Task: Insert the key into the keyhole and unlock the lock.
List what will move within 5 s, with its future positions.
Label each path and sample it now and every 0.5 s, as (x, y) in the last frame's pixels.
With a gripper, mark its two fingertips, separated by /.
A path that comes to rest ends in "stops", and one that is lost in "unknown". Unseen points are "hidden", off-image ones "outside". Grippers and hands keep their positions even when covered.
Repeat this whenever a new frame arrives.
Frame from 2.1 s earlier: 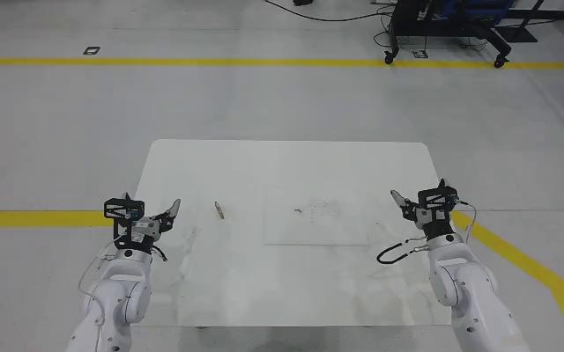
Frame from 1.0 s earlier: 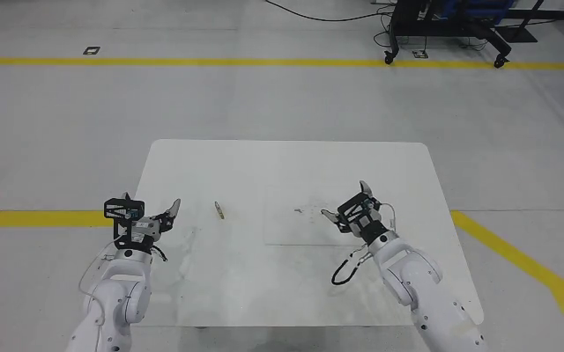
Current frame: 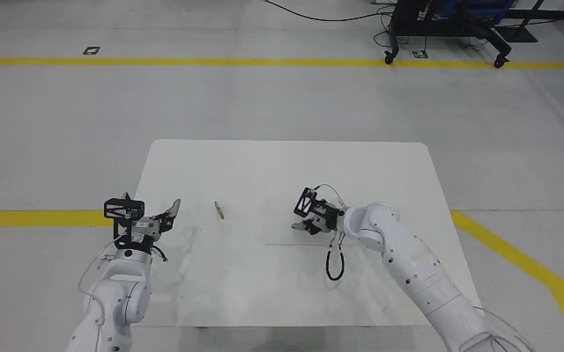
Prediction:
small silver key: (298, 210) (298, 210) hidden (300, 203) (302, 203) (305, 203) (306, 201) (306, 194) (307, 187) (302, 188) (291, 193)
white rectangular sheet: (315, 215) (315, 215) (315, 213) (316, 208) (317, 209) (318, 210) (318, 211) (317, 220) (316, 228) stops
robot's left gripper: (127, 196)/(184, 202) (127, 196)/(184, 202) (127, 196)/(184, 202) (127, 196)/(184, 202) (154, 179)/(211, 198) (232, 167)/(268, 207) (253, 170)/(280, 210) (251, 171)/(277, 207) (216, 151)/(260, 184) (210, 159)/(253, 192) (244, 168)/(247, 200)
robot's right gripper: (292, 229)/(307, 199) (294, 218)/(299, 206) (296, 209)/(296, 209) (299, 203)/(299, 202) (300, 202)/(301, 201) (305, 202)/(305, 202) (303, 200)/(303, 200) (309, 194)/(309, 194) (307, 185)/(307, 185) (308, 184)/(308, 184) (292, 188)/(292, 188)

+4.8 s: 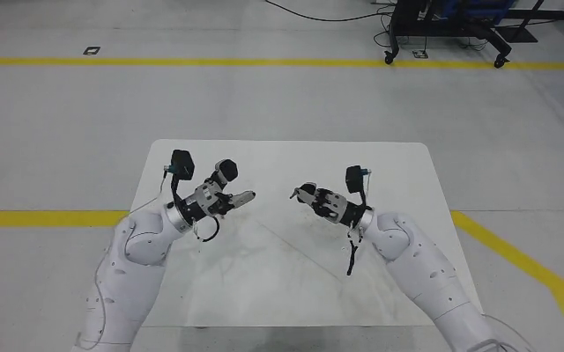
small silver key: (293, 194) (288, 192) (282, 195) (276, 198) (272, 194) (271, 193) (270, 192) (269, 189) (277, 209) (286, 233) (286, 235)
robot's left gripper: (234, 164)/(253, 198) (245, 168)/(241, 192) (261, 179)/(253, 203) (270, 188)/(265, 203) (273, 191)/(274, 200) (273, 193)/(274, 195) (270, 190)/(271, 190) (264, 182)/(264, 182) (278, 218)/(278, 218) (288, 236)/(288, 236) (288, 236)/(288, 236)
robot's right gripper: (296, 191)/(296, 191) (291, 187)/(291, 187) (282, 193)/(282, 193) (280, 194)/(280, 194) (273, 191)/(273, 191) (275, 188)/(275, 188) (275, 190)/(274, 188) (285, 197)/(279, 186) (299, 215)/(302, 201) (291, 238)/(293, 230) (288, 239)/(289, 233)

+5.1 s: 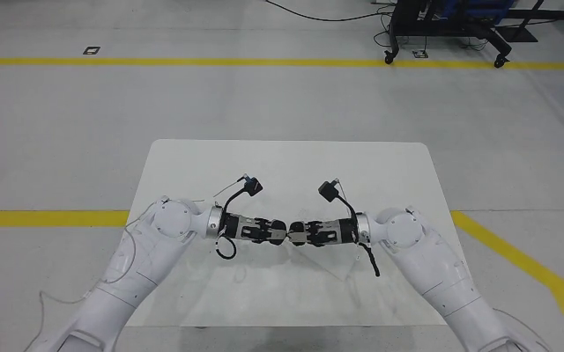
small silver key: (286, 235) (287, 234) (308, 218) stops
robot's left gripper: (288, 236)/(288, 236) (286, 233)/(287, 234) (272, 213)/(276, 228) (250, 185)/(260, 203) (174, 217)/(223, 228) (195, 207)/(241, 207) (200, 212)/(237, 209) (213, 208)/(226, 207) (220, 210)/(222, 210) stops
robot's right gripper: (287, 238)/(288, 234) (288, 236)/(288, 236) (309, 219)/(309, 219) stops

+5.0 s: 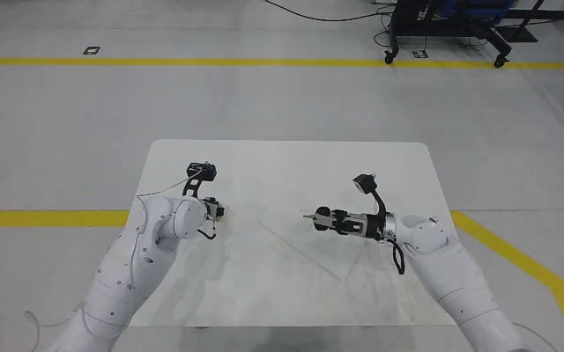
small silver key: (311, 216) (311, 216) (311, 216) (311, 216) (311, 216) (311, 216) (290, 203) (266, 175) (254, 184) (255, 189) (264, 193)
brass padlock: (219, 215) (218, 216) (219, 218) (219, 221) (233, 210) (248, 195) (256, 194) (258, 203) (245, 199) (243, 193) (250, 186)
robot's left gripper: (219, 208)/(220, 208) (218, 209)/(223, 210) (219, 209)/(223, 210) (220, 216)/(220, 216) (230, 208)/(230, 208) (253, 185)/(253, 185) (256, 189)/(256, 189) (259, 199)/(259, 199) (250, 194)/(249, 194) (252, 190)/(252, 190) (256, 175)/(256, 174)
robot's right gripper: (312, 218)/(312, 218) (312, 218)/(312, 218) (312, 218)/(312, 218) (312, 218)/(312, 218) (312, 218)/(312, 218) (312, 218)/(312, 218) (296, 207)/(296, 207) (267, 176)/(267, 176) (248, 193)/(248, 193) (252, 190)/(252, 190) (268, 200)/(268, 200)

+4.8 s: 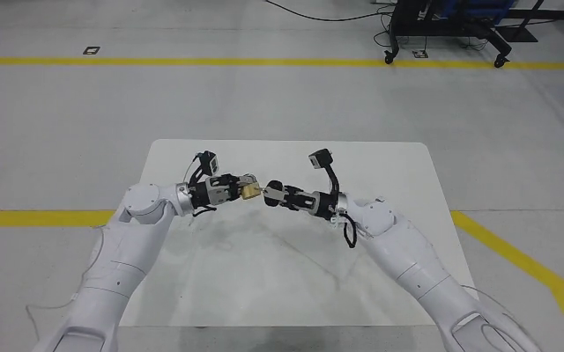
small silver key: (263, 189) (265, 198) (267, 193) (269, 188) (273, 182) (278, 175) (277, 174) (275, 173) stops
brass padlock: (250, 187) (249, 183) (257, 174) (263, 166) (266, 164) stops
robot's left gripper: (257, 180)/(256, 180) (256, 175)/(256, 175) (267, 160)/(267, 160) (269, 156)/(269, 156) (268, 152)/(268, 152) (270, 153)/(270, 153) stops
robot's right gripper: (263, 191)/(263, 191) (267, 199)/(267, 199) (269, 188)/(269, 188) (271, 190)/(271, 191) (281, 182)/(281, 182) (279, 177)/(280, 178) (277, 176)/(277, 177) (276, 175)/(276, 175) (276, 173)/(276, 174) (275, 172)/(275, 172) (273, 170)/(273, 170)

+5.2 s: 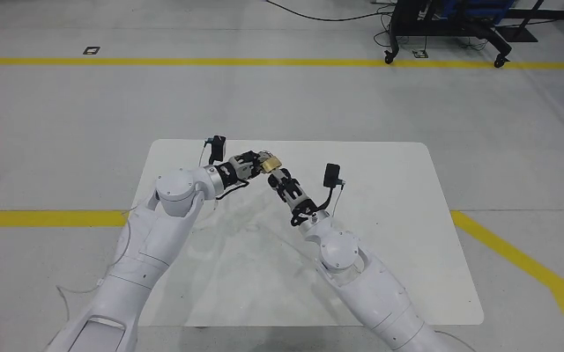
small silver key: (274, 169) (270, 167) (274, 172) (279, 174) (279, 170) (279, 172) (279, 172) (279, 174) (280, 175) (287, 173) (292, 176)
brass padlock: (270, 162) (265, 161) (269, 166) (274, 168) (275, 162) (276, 162) (276, 163) (277, 165) (277, 165) (283, 164) (285, 165)
robot's left gripper: (272, 156)/(272, 155) (267, 153)/(267, 153) (275, 163)/(275, 163) (280, 167)/(280, 166) (276, 154)/(276, 153) (282, 155)/(282, 154) (282, 155)/(282, 155) (283, 158)/(283, 158) (284, 159)/(284, 158) (291, 158)/(291, 158) (289, 154)/(289, 153)
robot's right gripper: (273, 167)/(274, 171) (279, 166)/(280, 176) (285, 176)/(285, 176) (279, 174)/(279, 174) (288, 174)/(282, 191) (292, 172)/(270, 205) (281, 173)/(270, 189) (284, 172)/(277, 183) (281, 175)/(281, 175) (293, 168)/(293, 169) (294, 173)/(294, 173)

